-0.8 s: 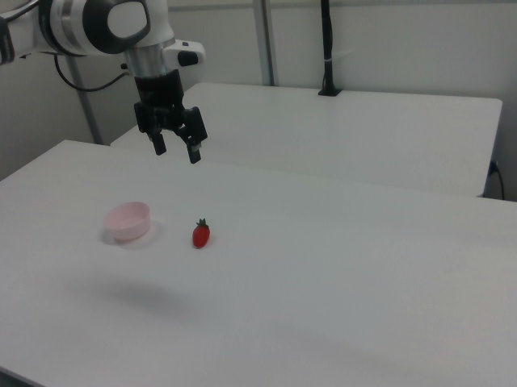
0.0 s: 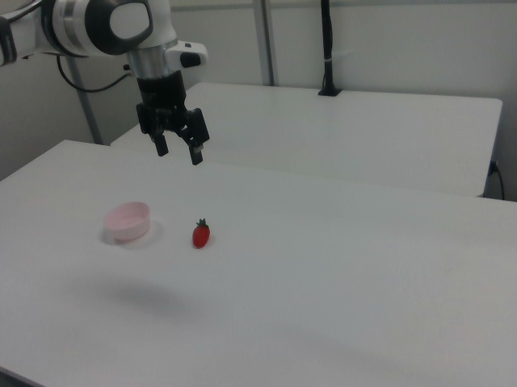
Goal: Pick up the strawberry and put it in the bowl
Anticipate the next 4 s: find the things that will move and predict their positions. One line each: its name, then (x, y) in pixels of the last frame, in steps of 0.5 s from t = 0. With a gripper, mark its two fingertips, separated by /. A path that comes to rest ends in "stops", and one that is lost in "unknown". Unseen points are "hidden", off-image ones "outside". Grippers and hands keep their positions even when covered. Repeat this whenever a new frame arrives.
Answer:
red strawberry: (201, 235) (201, 235) (201, 235) (201, 235) (197, 230) (193, 224) (143, 207) (126, 211) (130, 224)
robot gripper: (163, 155)/(198, 163) (166, 166)/(201, 173) (172, 188)/(205, 192) (182, 221)/(209, 221) (184, 224)/(206, 223) (185, 223)/(202, 223) (137, 206)/(152, 207) (116, 197)/(137, 197) (115, 195)/(144, 194)

